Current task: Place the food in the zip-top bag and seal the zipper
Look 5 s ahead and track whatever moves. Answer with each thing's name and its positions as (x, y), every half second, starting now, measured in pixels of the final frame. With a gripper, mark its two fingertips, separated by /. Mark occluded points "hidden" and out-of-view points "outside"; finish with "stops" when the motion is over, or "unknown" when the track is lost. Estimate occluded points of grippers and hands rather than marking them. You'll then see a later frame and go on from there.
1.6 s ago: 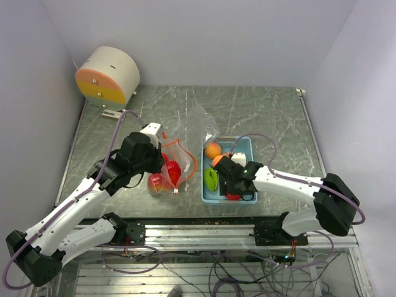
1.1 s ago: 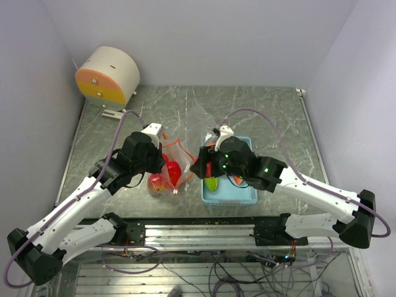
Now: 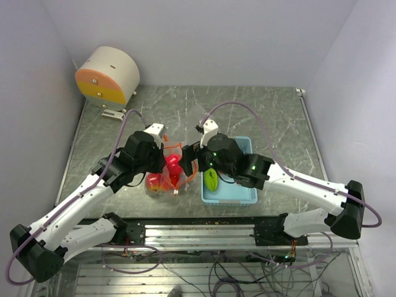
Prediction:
clear zip-top bag with orange zipper: (170, 168) (171, 169) (172, 169) (172, 164) (172, 158) (171, 151) (173, 147) stops
round red fruit: (174, 163) (177, 164) (181, 165) (178, 160) (174, 155) (170, 149) (170, 146) (172, 146) stops
red and yellow apple: (154, 182) (157, 180) (159, 178) (159, 174) (159, 168) (158, 163) (159, 159) (159, 160) (158, 162) (156, 166) (156, 165)
red-orange bell pepper: (166, 182) (169, 182) (171, 183) (170, 176) (168, 167) (167, 159) (163, 154) (164, 155) (164, 157) (164, 160) (164, 160)
tapered red fruit: (173, 174) (175, 173) (177, 173) (176, 168) (174, 163) (173, 157) stops
round red fruit: (160, 163) hidden hidden hidden hidden (164, 148) (162, 145) (163, 147) stops
robot's left gripper: (166, 163)/(166, 163) (169, 159)/(169, 159) (177, 159)/(177, 159) (178, 157)/(178, 157) (154, 148)/(174, 155) (146, 152)/(155, 156) (150, 152)/(159, 158) (152, 144)/(160, 151) (156, 145)/(162, 151) (161, 146)/(164, 148) (160, 147)/(160, 147)
robot's right gripper: (179, 162)/(199, 151) (186, 179)/(200, 165) (175, 194)/(182, 178) (174, 183)/(175, 181) (176, 168)/(176, 168) (171, 144)/(171, 144) (161, 135)/(162, 135) (158, 137)/(159, 137) stops

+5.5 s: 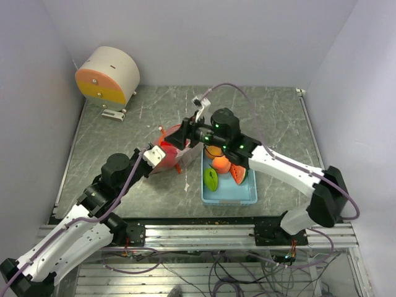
clear zip-top bag with orange zipper: (174, 150) (173, 155) (173, 158) (175, 161) (177, 163) (181, 167) (179, 176) (178, 180) (178, 180) (180, 179) (182, 179)
round red fruit: (174, 147) (181, 150) (178, 152) (182, 156) (189, 163) (194, 170) (194, 180) (194, 184) stops
red and yellow apple: (158, 164) (157, 173) (157, 174) (156, 174) (155, 175) (157, 180) (154, 188) (152, 193) (153, 192) (153, 188) (156, 185)
red-orange bell pepper: (165, 159) (165, 167) (164, 169) (163, 169) (162, 168) (163, 170) (163, 179) (162, 184) (163, 183) (162, 179) (164, 178)
tapered red fruit: (170, 158) (173, 165) (173, 168) (174, 170) (174, 171) (177, 176) (176, 185) stops
round red fruit: (165, 148) (169, 155) (169, 156) (171, 158) (173, 161) (177, 167) (177, 177) (177, 181) (177, 181) (178, 181) (182, 183)
robot's left gripper: (157, 151)/(157, 151) (161, 159)/(161, 159) (162, 163)/(162, 163) (161, 164)/(161, 164) (160, 163)/(160, 163) (148, 147)/(163, 168) (153, 144)/(166, 165) (164, 152)/(170, 164) (165, 156)/(170, 166) (169, 160)/(169, 160) (171, 161)/(171, 161)
robot's right gripper: (165, 139)/(173, 133) (176, 161)/(177, 145) (165, 164)/(161, 148) (167, 166)/(165, 156) (169, 157)/(169, 156) (174, 154)/(174, 153) (174, 165)/(174, 164) (173, 167)/(173, 166) (174, 167)/(174, 166) (174, 168)/(174, 167) (180, 170)/(180, 158)

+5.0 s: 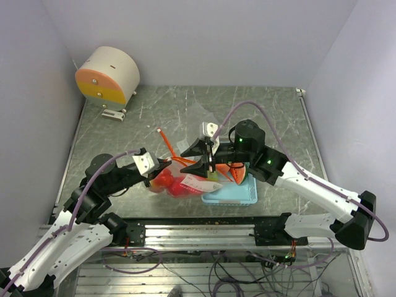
clear zip-top bag with orange zipper: (183, 179) (182, 181) (182, 183) (181, 184) (179, 184) (177, 185) (167, 180) (150, 171) (137, 162) (134, 158) (152, 169)
round red fruit: (197, 186) (197, 185) (196, 183) (196, 183) (195, 183) (194, 183) (182, 183) (163, 173) (146, 162) (135, 154) (145, 156)
red and yellow apple: (157, 184) (157, 189) (157, 192) (157, 194) (155, 195) (154, 197) (142, 195) (121, 189) hidden hidden (139, 191)
red-orange bell pepper: (164, 178) (165, 181) (165, 183) (165, 184) (163, 186) (162, 187) (149, 184) (128, 177) hidden hidden (159, 186)
tapered red fruit: (178, 187) (179, 191) (180, 193) (180, 194) (179, 194) (178, 195) (165, 191) (144, 182) (134, 173) (127, 167) (131, 169)
round red fruit: (182, 183) (183, 185) (183, 187) (184, 188) (183, 189) (183, 189) (169, 187) (149, 179) (136, 168) (130, 163) (146, 171)
robot's left gripper: (171, 162)/(171, 162) (171, 166)/(171, 166) (171, 167)/(171, 167) (171, 168)/(171, 168) (171, 168)/(171, 168) (166, 169)/(166, 169) (155, 164)/(155, 164) (124, 154)/(124, 154) (109, 144)/(109, 144) (109, 137)/(133, 136) (107, 139)/(132, 137)
robot's right gripper: (180, 170)/(180, 156) (172, 168)/(171, 154) (168, 171)/(166, 159) (167, 168)/(165, 161) (166, 165)/(165, 162) (166, 164)/(166, 161) (177, 156)/(178, 153) (190, 147)/(190, 145) (194, 133)/(211, 118) (203, 123)/(223, 117) (197, 128)/(216, 122)

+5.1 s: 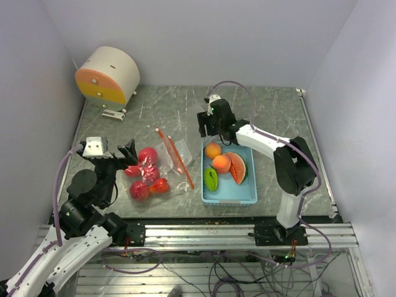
clear zip-top bag with orange zipper: (187, 136) (208, 114) (210, 114) (208, 117) (209, 115) (210, 116) (208, 121) (193, 129) (173, 138) (163, 145) (160, 145)
robot's left gripper: (108, 140)/(132, 139) (111, 141)/(136, 141) (137, 141)/(153, 147) (161, 144)/(168, 150) (180, 139)/(185, 149) (185, 137)/(190, 149) (189, 134)/(195, 146) (193, 137)/(193, 137) (161, 124)/(161, 124) (164, 140)/(164, 140) (163, 140)/(163, 140)
robot's right gripper: (200, 130)/(213, 127) (225, 109)/(226, 109) (235, 104)/(236, 104) (235, 103)/(234, 103) (236, 102)/(236, 102) (236, 103)/(236, 103) (234, 105)/(234, 105) (226, 111)/(226, 112) (203, 130)/(217, 122) (176, 185)/(185, 168) (161, 182)/(171, 168)

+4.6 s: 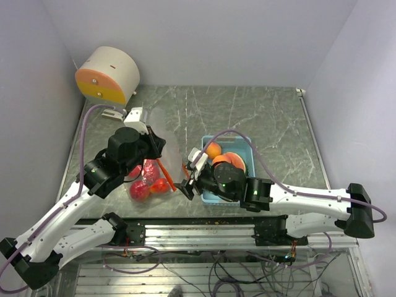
clear zip-top bag with orange zipper: (162, 146) (160, 145) (158, 144) (161, 142) (162, 140) (168, 140) (171, 138) (169, 137) (167, 136) (165, 139) (163, 146)
robot's left gripper: (164, 141)/(164, 141) (163, 140)/(163, 140) (162, 141)/(162, 141) (164, 142)/(164, 142) (166, 142)/(166, 142) (152, 142)/(170, 146) (159, 149)/(175, 154) (170, 144)/(182, 147) (172, 146)/(183, 148) (169, 145)/(169, 145) (160, 156)/(160, 156)
robot's right gripper: (174, 183)/(184, 167) (162, 181)/(170, 169) (172, 167)/(177, 162) (167, 167)/(179, 158) (169, 158)/(172, 156) (189, 143)/(191, 143) (185, 147)/(186, 147) (183, 149)/(184, 148) (182, 149)/(183, 148) (190, 147)/(191, 146) (199, 143)/(203, 143)

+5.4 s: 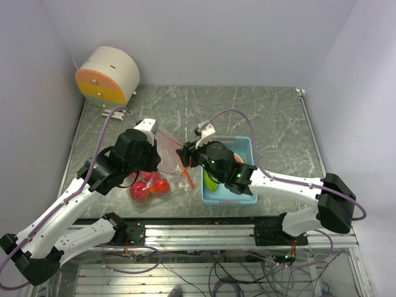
clear zip-top bag with orange zipper: (162, 152) (160, 150) (159, 155) (164, 160) (166, 161) (166, 161) (166, 161) (166, 161) (166, 162) (168, 164) (168, 166)
orange peach: hidden hidden hidden (222, 164) (222, 164) (222, 164) (222, 163) (210, 160) (188, 161) (190, 156) (196, 152)
robot's left gripper: (160, 159)/(160, 159) (157, 160)/(157, 160) (154, 153)/(154, 153) (168, 160)/(168, 160) (172, 158)/(172, 158) (171, 158)/(171, 158) (171, 159)/(171, 159) (171, 159)/(171, 159) (174, 161)/(174, 161) (176, 159)/(176, 159) (195, 161)/(195, 161)
robot's right gripper: (177, 150)/(187, 144) (181, 134)/(192, 132) (176, 154)/(184, 151) (187, 154)/(206, 147) (209, 152)/(230, 149) (211, 161)/(232, 159) (211, 164)/(229, 163) (209, 154)/(224, 152) (175, 170)/(183, 159) (184, 151)/(198, 145) (193, 151)/(213, 142)

